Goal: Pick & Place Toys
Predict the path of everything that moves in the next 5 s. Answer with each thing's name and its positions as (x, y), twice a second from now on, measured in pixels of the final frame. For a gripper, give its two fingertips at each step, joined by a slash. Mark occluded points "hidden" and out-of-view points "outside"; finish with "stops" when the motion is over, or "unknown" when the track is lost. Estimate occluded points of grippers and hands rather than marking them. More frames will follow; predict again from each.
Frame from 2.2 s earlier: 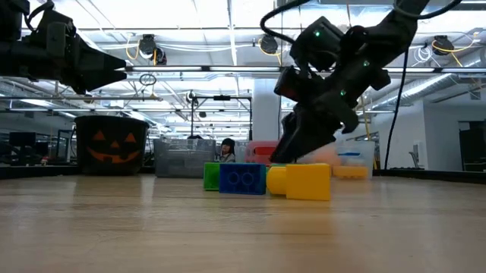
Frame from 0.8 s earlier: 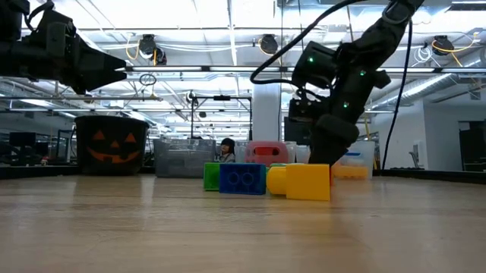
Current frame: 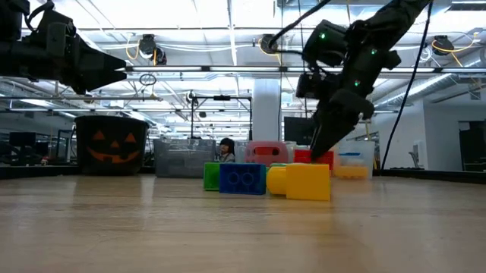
red toy block: (314, 159) (323, 146) (332, 132) (339, 139) (343, 146) (344, 148) (345, 150) stops
yellow toy block: (299, 181) (299, 181) (299, 181) (299, 181) (299, 181) (299, 181) (299, 181) (299, 181) (299, 181) (307, 181) (347, 179)
green toy block: (293, 177) (293, 177) (293, 177) (293, 177) (293, 177) (293, 177) (293, 177) (293, 177) (293, 177) (300, 177) (335, 177)
robot's right gripper: (318, 151)/(317, 151) (319, 108)/(320, 108) (336, 120)/(338, 119) (346, 137)/(348, 136) (347, 138)/(348, 135) (339, 132)/(343, 130) (312, 102)/(319, 106) (303, 44)/(299, 59) (303, 52)/(291, 77) (309, 148)/(297, 152) (333, 118)/(321, 119)

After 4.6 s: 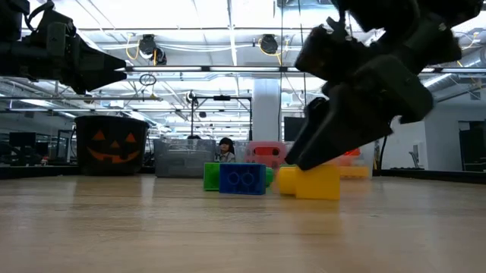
yellow toy block: (309, 181) (356, 179) (356, 179) (349, 178) (336, 179) (337, 176) (337, 176) (337, 178) (337, 180) (338, 180) (334, 161)
green toy block: (301, 177) (344, 177) (344, 177) hidden (349, 177) (349, 177) (349, 177) (349, 177) (349, 177) hidden (349, 177)
robot's right gripper: (318, 154)/(306, 156) (335, 101)/(324, 106) (376, 134)/(358, 137) (376, 158)/(361, 161) (354, 139)/(342, 143) (349, 136)/(338, 140) (363, 150)/(350, 153) (344, 117)/(331, 128) (346, 145)/(326, 149) (346, 169)/(323, 171) (345, 166)/(326, 167)

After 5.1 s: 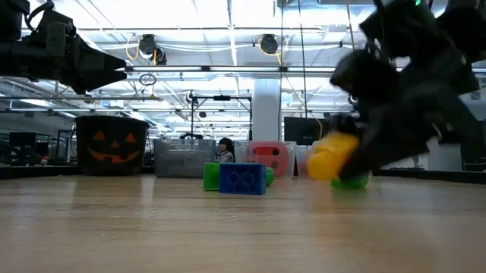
yellow toy block: (333, 156) (308, 172) (307, 177) (310, 178) (302, 140) (316, 127) (335, 120) (337, 136) (339, 151) (339, 158) (339, 158)
robot's right gripper: (342, 154)/(323, 157) (319, 88)/(312, 95) (313, 135)/(299, 138) (319, 171)/(302, 171) (306, 145)/(300, 147) (295, 75)/(296, 77) (335, 116)/(340, 115) (336, 143)/(343, 143) (315, 109)/(326, 115) (348, 131)/(334, 130) (372, 151)/(358, 152)

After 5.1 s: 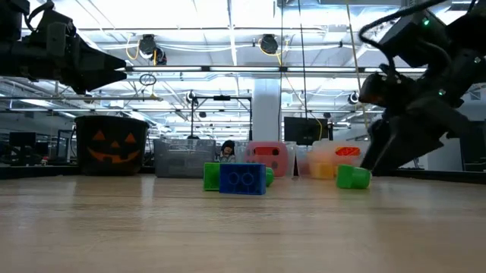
green toy block: (353, 177) (342, 177) (342, 177) (341, 172) (335, 146) (325, 101) (320, 138) (317, 143) (313, 147) stops
robot's right gripper: (376, 155)/(365, 157) (371, 122)/(352, 133) (349, 147)/(331, 146) (338, 171)/(329, 168) (317, 121)/(314, 123) (316, 98)/(322, 100) (317, 135)/(325, 136) (308, 122)/(321, 127) (284, 94)/(290, 106) (279, 116)/(275, 117) (254, 157)/(255, 152)

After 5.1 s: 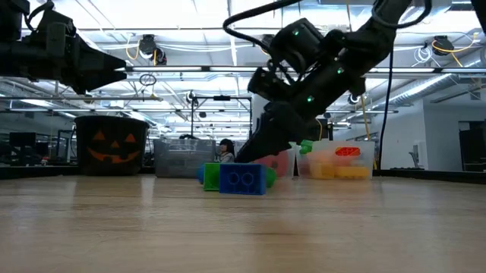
light green toy block: (257, 176) (253, 176) (251, 176) (253, 176) (260, 176) (269, 175) (270, 176) (270, 176) (277, 127) (311, 118) (333, 129)
robot's right gripper: (256, 162)/(256, 158) (285, 165)/(281, 167) (274, 155)/(282, 166) (257, 153)/(272, 162) (271, 158)/(278, 166) (277, 157)/(281, 162) (278, 177)/(280, 177) (276, 174)/(278, 175) (281, 133)/(281, 136) (317, 114)/(322, 113) (335, 132)/(341, 130)

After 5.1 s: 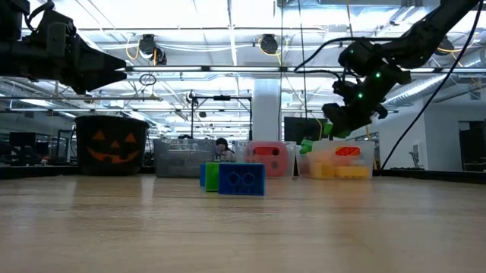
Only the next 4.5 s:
light green toy block: (336, 131) (341, 134) (339, 144) stops
robot's right gripper: (339, 133)/(346, 131) (344, 138)/(350, 136) (337, 141)/(347, 141) (332, 132)/(344, 132) (308, 97)/(315, 104) (316, 89)/(311, 97) (348, 22)/(342, 36) (379, 36)/(369, 45) (386, 36)/(379, 49) (375, 44)/(369, 58)

